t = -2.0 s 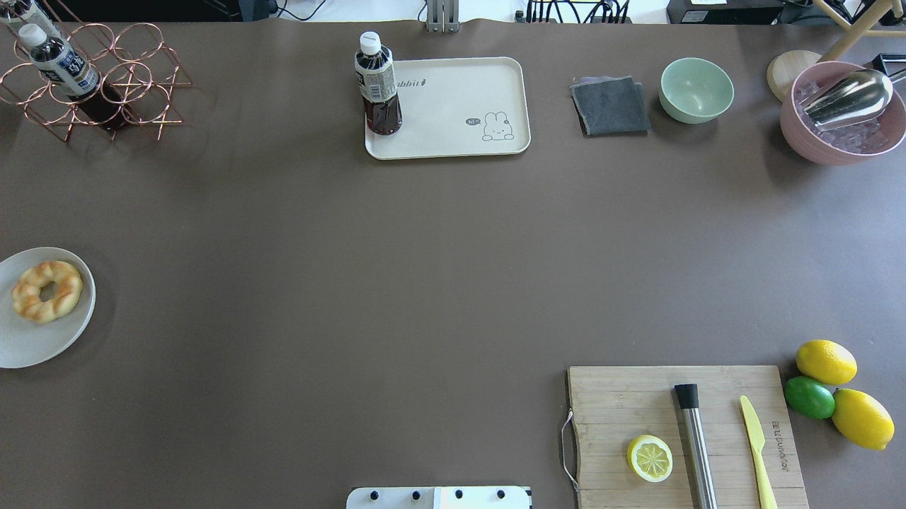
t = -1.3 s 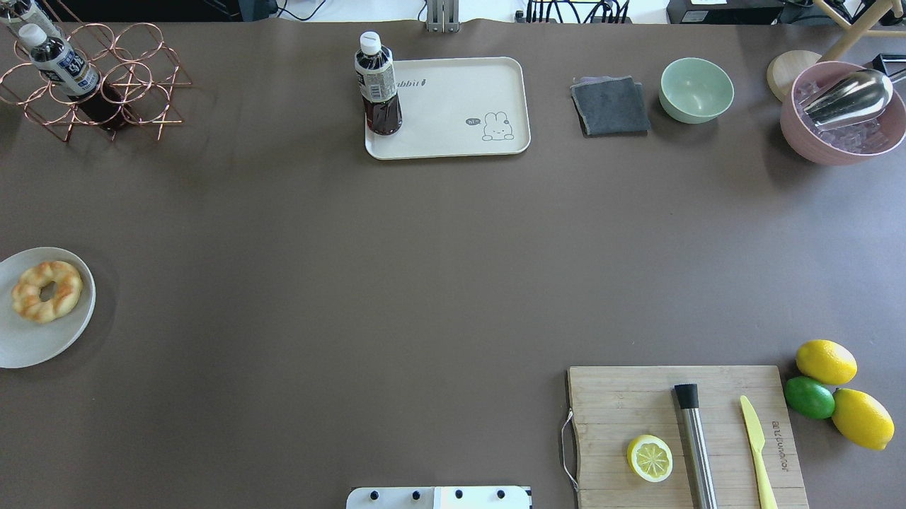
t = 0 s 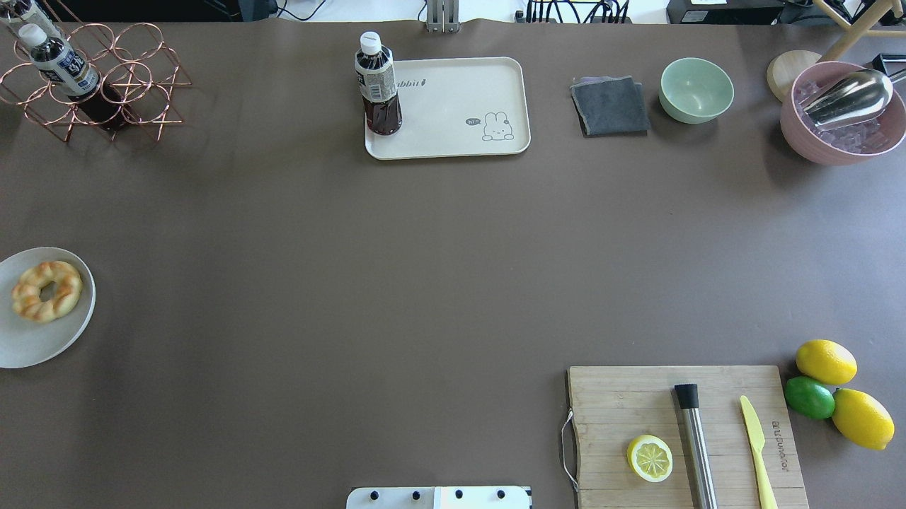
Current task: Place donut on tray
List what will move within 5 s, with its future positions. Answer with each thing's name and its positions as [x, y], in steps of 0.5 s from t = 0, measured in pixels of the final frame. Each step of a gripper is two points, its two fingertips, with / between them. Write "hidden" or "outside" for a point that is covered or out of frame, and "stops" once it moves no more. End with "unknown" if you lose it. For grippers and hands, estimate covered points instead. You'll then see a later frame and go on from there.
round white plate: [30, 308] [32, 303] [35, 299] [49, 289] [89, 268] [160, 245] [272, 220] [383, 195] [452, 189] [508, 189] [517, 189]
golden twisted donut: [47, 291] [48, 288] [50, 284] [63, 275] [100, 254] [167, 231] [271, 204] [375, 177] [440, 170] [494, 170] [504, 169]
robot's left gripper: outside outside outside outside [20, 273]/[22, 273] [83, 242]/[85, 242] [200, 206]/[202, 205] [314, 195]/[317, 194] [385, 206]/[387, 205] [429, 203]/[432, 202] [441, 205]/[444, 204]
robot's right gripper: outside outside outside outside outside outside [860, 164]/outside [756, 145]/[812, 156] [655, 135]/[713, 155] [593, 146]/[653, 170] [572, 164]/[629, 185]

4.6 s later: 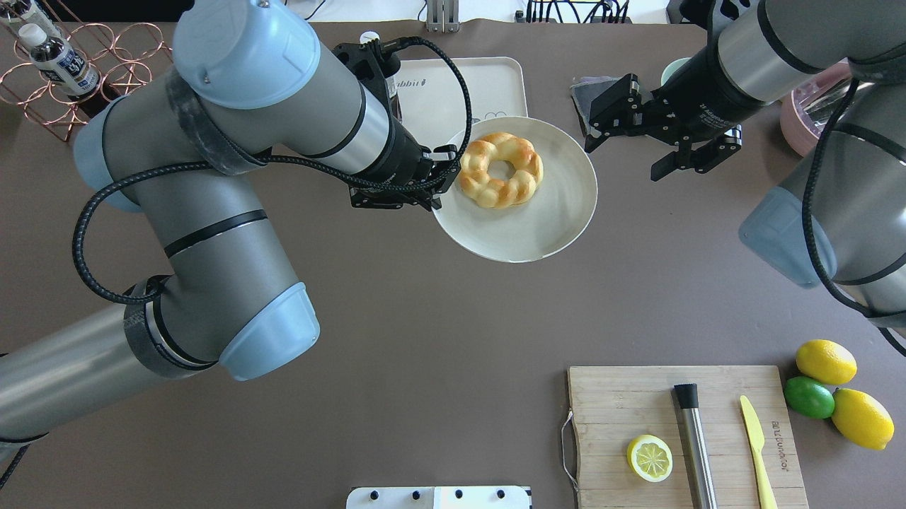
round white plate: [514, 189] [517, 189] [520, 189] [521, 182] [521, 182] [528, 179] [523, 141] [489, 102] [469, 94] [466, 103] [466, 103]
golden twisted donut: [500, 170] [504, 169] [508, 169] [509, 163] [506, 164] [510, 161] [515, 125] [492, 90] [478, 82] [471, 89] [471, 89]
robot's left gripper: [432, 203]/[435, 203] [442, 204]/[445, 203] [443, 202]/[446, 201] [441, 203]/[449, 200] [412, 206]/[469, 188] [361, 198]/[427, 177] [255, 177]/[327, 168] [109, 159]/[182, 163] outside/[63, 153] outside/[46, 149] outside/[43, 151]
robot's right gripper: [589, 148]/[649, 172] [572, 166]/[627, 186] [579, 178]/[605, 188] [588, 185]/[593, 186] [589, 186]/[593, 187] [596, 189]/[600, 190] [585, 161]/[588, 162] [532, 119]/[534, 121] [506, 119]/[507, 121] [493, 123]/[496, 129] [477, 93]/[510, 130]

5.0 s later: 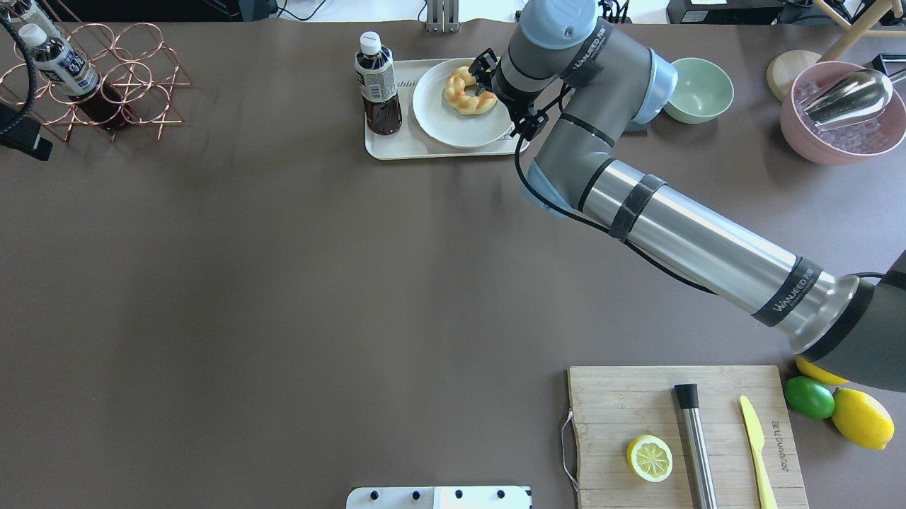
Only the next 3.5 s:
robot's left gripper: outside/[44, 151] outside/[35, 158] outside/[10, 164] outside outside outside outside outside
robot's right gripper: [478, 97]/[507, 131] [526, 87]/[569, 115] [626, 88]/[674, 109] [760, 106]/[810, 119] [893, 143]/outside outside outside outside

